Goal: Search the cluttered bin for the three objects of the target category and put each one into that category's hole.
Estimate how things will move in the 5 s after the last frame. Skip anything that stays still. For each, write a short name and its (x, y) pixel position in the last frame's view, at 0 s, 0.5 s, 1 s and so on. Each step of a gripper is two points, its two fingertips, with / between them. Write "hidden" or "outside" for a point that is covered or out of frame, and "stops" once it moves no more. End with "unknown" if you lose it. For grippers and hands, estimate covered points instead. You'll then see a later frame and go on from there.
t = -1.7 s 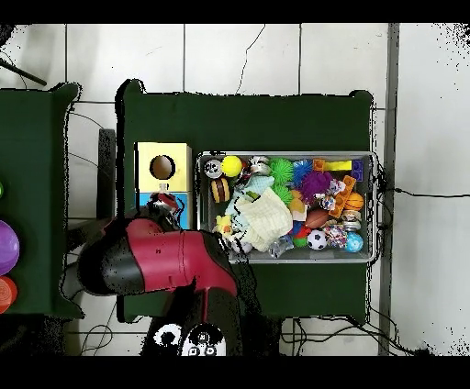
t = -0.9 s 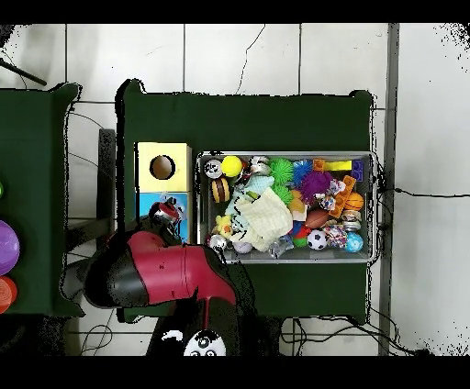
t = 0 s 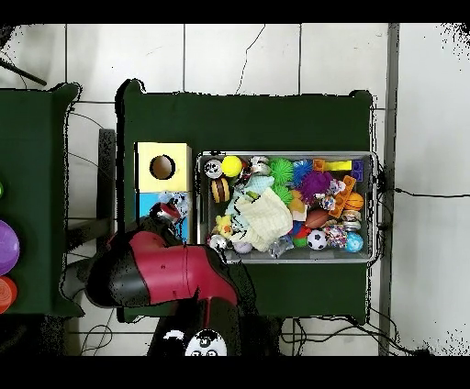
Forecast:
grey-blue plush toy: (175, 203) (174, 201) (178, 201) (191, 197) (201, 193) (203, 195) stops
robot gripper: (161, 204)/(181, 216) (174, 200)/(194, 212) (184, 199)/(204, 212) (189, 203)/(209, 216) (190, 204)/(210, 218) (197, 204)/(217, 217) (225, 199)/(245, 213) (248, 193)/(267, 207) (251, 183)/(270, 197) (246, 168)/(265, 182) (241, 153)/(260, 167)

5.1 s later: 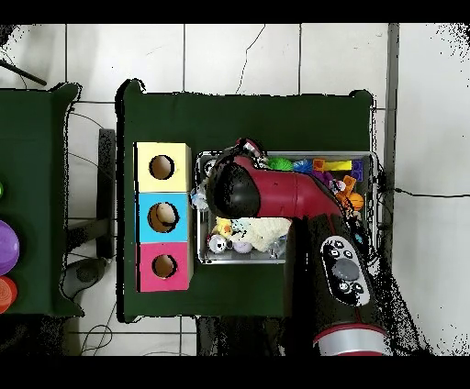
robot gripper: (239, 150)/(258, 164) (232, 139)/(251, 153) (218, 140)/(237, 153) (211, 144)/(231, 157) (219, 153)/(239, 166) (222, 158)/(242, 171) (223, 160)/(243, 174) (217, 162)/(237, 176) (207, 163)/(227, 176) (207, 164)/(227, 178) (208, 167)/(228, 181)

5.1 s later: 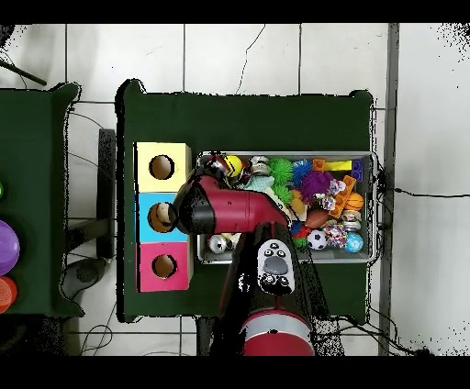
robot gripper: (208, 168)/(228, 181) (206, 166)/(225, 180) (206, 156)/(224, 172) (223, 151)/(236, 171) (231, 159)/(239, 181) (232, 173)/(235, 196) (229, 179)/(231, 202) (222, 183)/(225, 205) stops

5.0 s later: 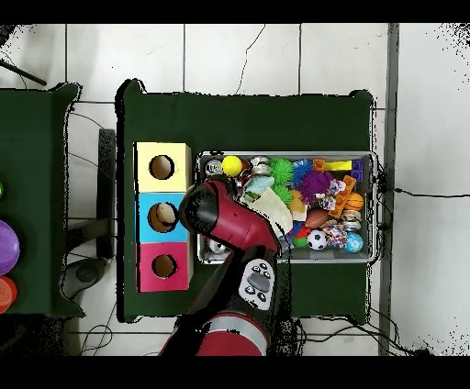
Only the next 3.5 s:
robot gripper: (220, 184)/(222, 206) (222, 182)/(225, 204) (247, 184)/(244, 204) (291, 195)/(273, 206) (306, 199)/(283, 203) (298, 196)/(276, 200) (295, 195)/(272, 199) (294, 194)/(271, 198)

